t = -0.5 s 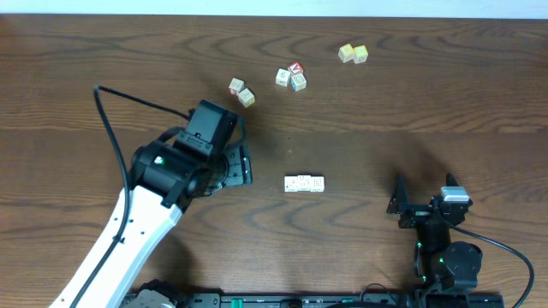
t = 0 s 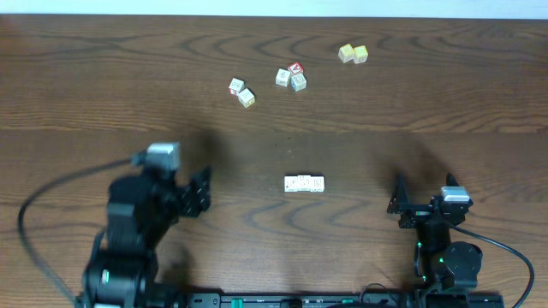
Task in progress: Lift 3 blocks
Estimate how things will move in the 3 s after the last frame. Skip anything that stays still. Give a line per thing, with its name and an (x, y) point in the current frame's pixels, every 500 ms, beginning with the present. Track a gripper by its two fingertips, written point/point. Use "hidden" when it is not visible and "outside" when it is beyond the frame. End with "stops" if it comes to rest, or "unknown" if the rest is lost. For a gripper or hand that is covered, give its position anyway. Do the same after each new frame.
robot's left gripper: (175, 169)/(208, 170) (162, 171)/(196, 175) (156, 172)/(190, 174) (153, 175)/(187, 175) stops

